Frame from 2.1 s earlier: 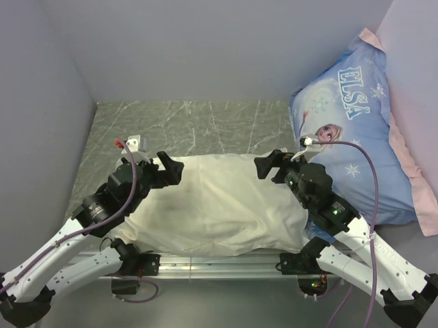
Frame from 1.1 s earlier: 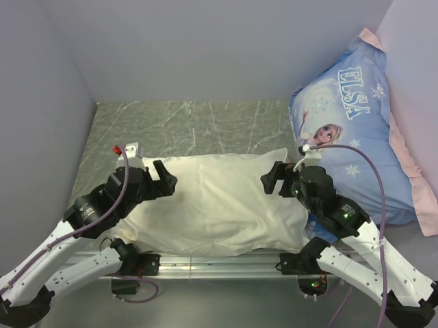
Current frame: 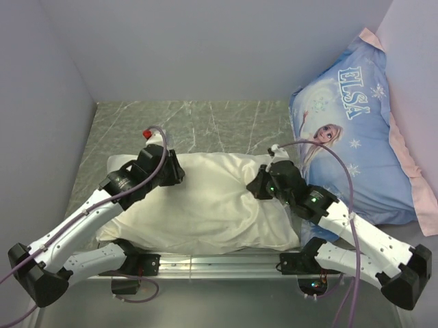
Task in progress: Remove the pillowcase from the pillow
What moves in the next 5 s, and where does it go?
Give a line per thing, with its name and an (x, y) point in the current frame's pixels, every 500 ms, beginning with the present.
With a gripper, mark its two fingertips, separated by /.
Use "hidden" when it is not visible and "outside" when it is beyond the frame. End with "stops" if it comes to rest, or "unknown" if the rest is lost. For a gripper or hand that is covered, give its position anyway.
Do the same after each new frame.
white pillow: (199, 203) (172, 201) (168, 200) (167, 200) (166, 201) (165, 203) (164, 204) (163, 204) (163, 204) (167, 200) (179, 186)
cream satin pillowcase: (201, 203) (174, 201) (170, 200) (169, 200) (168, 201) (167, 203) (166, 204) (166, 204) (166, 204) (170, 199) (182, 185)
robot's left gripper: (176, 173)/(183, 172) (183, 166)/(202, 170) (194, 180)/(216, 186) (222, 176)/(244, 186) (212, 191)/(212, 191) (206, 202)/(206, 202) (208, 205)/(208, 205) (208, 206)/(208, 206) (208, 206)/(208, 206) (208, 207)/(208, 207) (213, 182)/(213, 182)
robot's right gripper: (247, 187)/(247, 187) (217, 182)/(219, 181) (237, 170)/(250, 171) (243, 186)/(255, 188) (239, 194)/(253, 197) (232, 195)/(248, 195) (236, 192)/(248, 192) (230, 205)/(243, 207) (232, 197)/(243, 200) (230, 196)/(242, 200) (243, 164)/(243, 164)

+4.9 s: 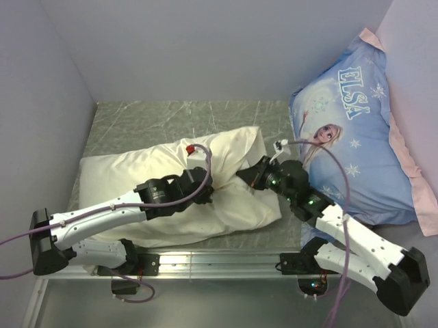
white pillow: (174, 192) (213, 147) (209, 142) (189, 143) (192, 137) (198, 134) stops
cream satin pillowcase: (176, 191) (217, 144) (214, 140) (193, 141) (196, 135) (201, 132) (204, 131) (204, 130) (204, 130) (205, 129) (203, 134)
robot's left gripper: (211, 189)/(211, 189) (202, 129)/(203, 129) (200, 154)/(223, 162) (208, 171)/(229, 187) (207, 184)/(214, 187) (199, 193)/(200, 193) (193, 185)/(216, 195) (196, 176)/(222, 186) (203, 167)/(224, 176) (226, 176)/(226, 176) (225, 196)/(225, 196)
robot's right gripper: (239, 172)/(239, 172) (259, 115)/(259, 115) (245, 127)/(245, 127) (230, 125)/(230, 125) (229, 115)/(229, 115) (234, 107)/(234, 107) (236, 103)/(236, 103) (234, 101)/(234, 101) (234, 101)/(234, 101) (234, 101)/(234, 101) (236, 104)/(236, 104)

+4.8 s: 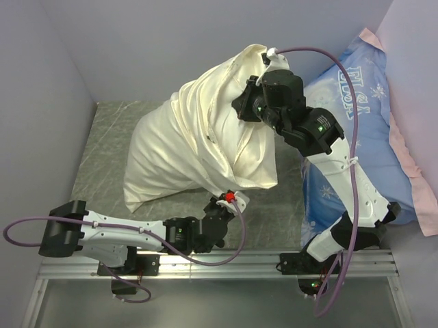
white pillow: (201, 133) (195, 137) (194, 138) (192, 139) (192, 139) (192, 139) (193, 140) (193, 140) (189, 145) (192, 144) (193, 145)
cream satin pillowcase: (205, 133) (198, 137) (197, 137) (196, 138) (196, 138) (196, 138) (197, 139) (197, 138) (198, 141) (201, 140) (203, 141)
robot's left gripper: (228, 193)/(228, 193) (216, 197)/(218, 198) (199, 183)/(213, 195) (214, 118)/(235, 124) (214, 128)/(234, 134) (208, 125)/(231, 131) (208, 125)/(235, 134) (224, 128)/(224, 128) (219, 124)/(219, 124) (226, 122)/(226, 122) (228, 126)/(228, 126)
robot's right gripper: (235, 102)/(235, 102) (235, 109)/(235, 109) (230, 109)/(230, 109) (226, 111)/(226, 111) (226, 111)/(226, 111) (226, 111)/(226, 111) (230, 112)/(230, 112) (231, 112)/(231, 112) (231, 110)/(250, 109) (231, 156)/(246, 152) (245, 169)/(245, 169)

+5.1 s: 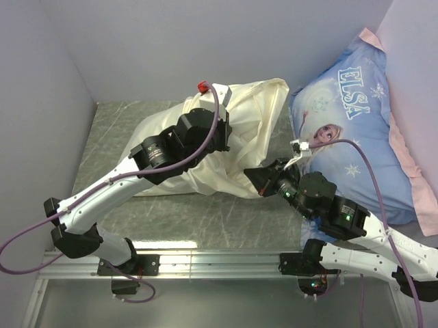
white pillow: (193, 145) (192, 145) (190, 143) (182, 149) (178, 157) (178, 158) (184, 160) (185, 162) (181, 159) (188, 152) (206, 136)
cream satin pillowcase: (203, 141) (203, 142) (197, 140) (188, 147) (188, 158) (184, 158) (180, 159) (173, 163) (168, 162) (179, 161) (200, 152)
robot's left gripper: (229, 127)/(229, 127) (222, 127)/(222, 127) (209, 117)/(209, 117) (202, 146)/(202, 146) (194, 150)/(194, 150) (193, 153)/(193, 153) (193, 159)/(193, 159) (196, 160)/(196, 160) (194, 137)/(194, 137) (208, 116)/(208, 116) (223, 83)/(223, 83)
robot's right gripper: (246, 170)/(246, 170) (251, 177)/(252, 177) (244, 183)/(244, 183) (232, 168)/(243, 168) (258, 154)/(271, 154) (264, 130)/(270, 131) (275, 120)/(275, 120) (257, 122)/(257, 122) (236, 138)/(240, 140) (245, 147)/(257, 151) (262, 131)/(274, 136)

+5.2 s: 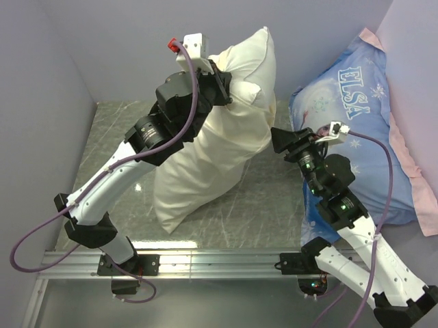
white pillow: (214, 130) (214, 130) (216, 130) (216, 139) (196, 154) (166, 163) (151, 174) (147, 180) (149, 184) stops
cream satin pillowcase: (208, 149) (209, 149) (211, 149) (199, 162) (173, 174) (139, 173) (127, 174) (126, 178) stops
robot's left gripper: (229, 73)/(229, 73) (229, 74)/(229, 74) (234, 75)/(234, 75) (238, 79)/(238, 79) (236, 97)/(236, 97) (212, 128)/(212, 128) (213, 173)/(213, 173) (217, 185)/(217, 185) (220, 194)/(230, 195) (217, 184)/(218, 184) (215, 189)/(215, 189)
robot's right gripper: (271, 127)/(283, 133) (248, 145)/(260, 146) (226, 155)/(241, 155) (204, 183)/(204, 183) (191, 203)/(191, 203) (201, 225)/(214, 220) (243, 184)/(255, 188) (237, 183)/(245, 190) (236, 181)/(241, 191) (236, 188)/(243, 197) (226, 192)/(233, 200)

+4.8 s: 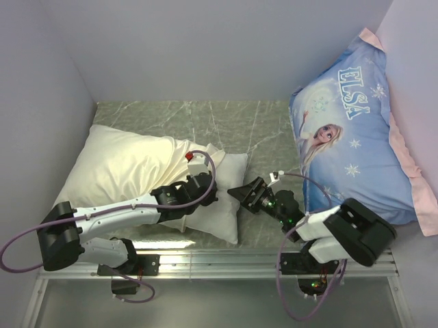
white pillow: (150, 184) (152, 184) (156, 181) (208, 156) (228, 146) (251, 126) (252, 125) (253, 124) stops
cream satin pillowcase: (127, 179) (128, 179) (132, 179) (183, 163) (203, 149) (225, 131) (226, 130) (227, 129) stops
robot's left gripper: (215, 188)/(215, 188) (217, 190)/(217, 190) (220, 182)/(223, 182) (178, 149)/(195, 144) (148, 174)/(163, 160) (150, 194)/(163, 182) (161, 187)/(175, 178) (173, 178)/(182, 174) (171, 181)/(182, 176) (176, 184)/(181, 181) (160, 156)/(160, 156)
robot's right gripper: (228, 190)/(236, 198) (224, 193)/(231, 202) (228, 184)/(228, 185) (272, 135)/(273, 135) (291, 122)/(293, 123) (312, 99)/(313, 101) (313, 95)/(315, 97) (314, 94)/(315, 96) (314, 94)/(316, 96) (316, 94)/(317, 95) (322, 81)/(323, 83)

